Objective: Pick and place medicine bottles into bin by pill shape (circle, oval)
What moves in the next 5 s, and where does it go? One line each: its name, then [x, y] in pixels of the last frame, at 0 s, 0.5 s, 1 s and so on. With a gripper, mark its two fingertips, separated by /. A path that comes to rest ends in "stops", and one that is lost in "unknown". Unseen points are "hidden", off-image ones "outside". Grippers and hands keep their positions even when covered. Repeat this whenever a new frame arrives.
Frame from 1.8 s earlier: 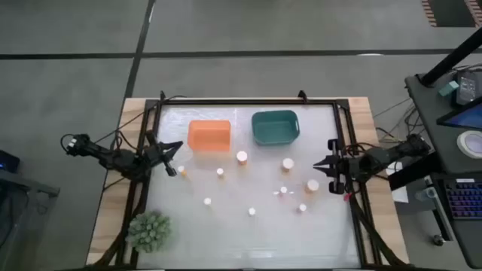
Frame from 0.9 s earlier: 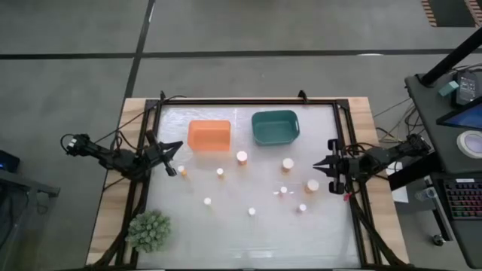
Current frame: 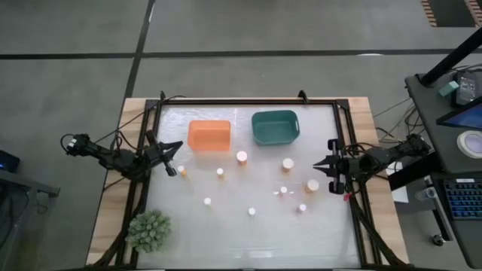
robot's left gripper: [184, 144]/[184, 144] [184, 144]/[184, 144] [184, 144]/[184, 144] [184, 144]/[184, 144] [177, 135]/[177, 135] [177, 133]/[177, 133] [189, 129]/[189, 129] [218, 129]/[218, 129] [251, 136]/[251, 136] [254, 145]/[254, 145] [248, 157]/[248, 157]
robot's right gripper: [312, 168]/[312, 168] [312, 168]/[312, 168] [313, 168]/[313, 168] [312, 168]/[312, 168] [312, 162]/[312, 161] [321, 145]/[321, 144] [334, 142]/[334, 141] [341, 138]/[341, 137] [323, 136]/[323, 135] [306, 140]/[306, 140] [306, 141]/[307, 141]

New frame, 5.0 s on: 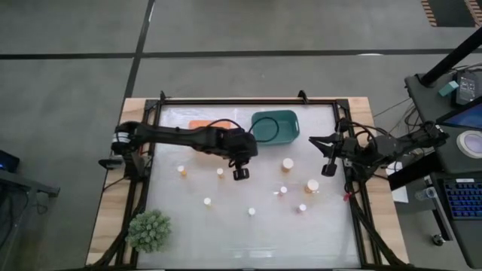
robot's left gripper: [248, 157]/[248, 157] [243, 150]/[244, 158] [245, 148]/[247, 161] [244, 148]/[245, 160] [242, 150]/[244, 162] [242, 151]/[244, 163] [242, 153]/[243, 161] [246, 151]/[247, 160] [233, 135]/[234, 144] [208, 123]/[214, 130] [196, 122]/[203, 128]

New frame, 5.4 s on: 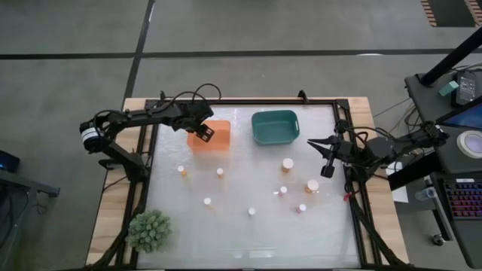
robot's left gripper: [194, 124]/[201, 129] [195, 122]/[202, 127] [194, 125]/[201, 130] [194, 124]/[203, 130] [197, 115]/[206, 122] [225, 126]/[228, 139] [232, 134]/[233, 149] [224, 136]/[226, 150] [213, 128]/[217, 143] [201, 127]/[206, 142] [200, 127]/[204, 142]
robot's right gripper: [305, 143]/[305, 143] [305, 143]/[305, 143] [305, 144]/[305, 143] [305, 144]/[305, 143] [305, 144]/[305, 143] [305, 144]/[305, 143] [295, 148]/[295, 148] [286, 164]/[286, 164] [290, 180]/[290, 180] [279, 182]/[279, 182] [288, 191]/[288, 191]

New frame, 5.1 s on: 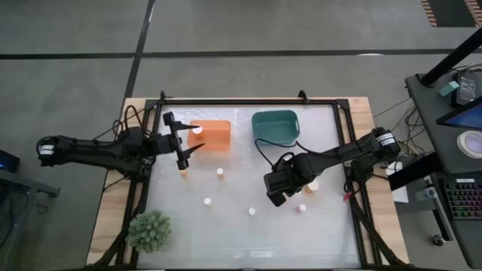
small pink pill bottle: [282, 192] hidden hidden [282, 192] [282, 192] hidden hidden hidden hidden hidden [262, 125]
robot's right gripper: [288, 190]/[288, 190] [286, 191]/[290, 188] [279, 191]/[288, 186] [275, 193]/[284, 188] [276, 195]/[284, 190] [277, 195]/[285, 190] [279, 194]/[282, 191] [268, 191]/[272, 188] [262, 159]/[265, 156] [267, 130]/[270, 127] [261, 124]/[264, 121]

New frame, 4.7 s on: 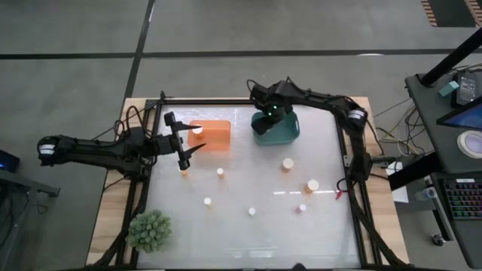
robot's left gripper: [201, 127]/[206, 143] [202, 128]/[206, 143] [202, 127]/[206, 143] [202, 128]/[206, 143] [202, 128]/[206, 143] [202, 128]/[206, 143] [202, 128]/[206, 143] [202, 128]/[206, 143] [202, 128]/[206, 143] [207, 131]/[210, 146] [221, 142]/[223, 155]
robot's right gripper: [266, 127]/[269, 124] [260, 123]/[263, 121] [260, 124]/[263, 121] [260, 122]/[266, 116] [263, 119]/[264, 119] [263, 121]/[263, 121] [261, 119]/[261, 119] [263, 128]/[263, 128] [254, 151]/[254, 151] [260, 154]/[260, 154] [272, 151]/[272, 151]

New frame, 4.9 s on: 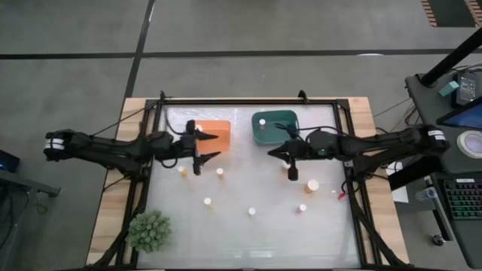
small amber pill bottle: [221, 174] [221, 174] [221, 174] [221, 174] [221, 173] [235, 165] [249, 154] [263, 143] [273, 137] stops
robot's left gripper: [219, 138]/[221, 151] [217, 155]/[216, 167] [219, 164]/[217, 176] [222, 167]/[221, 177] [223, 169]/[223, 173] [236, 160]/[236, 165] [261, 140]/[261, 145] [270, 135]/[271, 140] stops
robot's right gripper: [269, 152]/[269, 152] [271, 153]/[271, 153] [270, 154]/[270, 154] [271, 155]/[271, 155] [271, 155]/[271, 155] [275, 157]/[275, 157] [282, 154]/[282, 154] [283, 148]/[283, 148] [281, 141]/[282, 135] [275, 140]/[277, 131] [275, 138]/[276, 134]

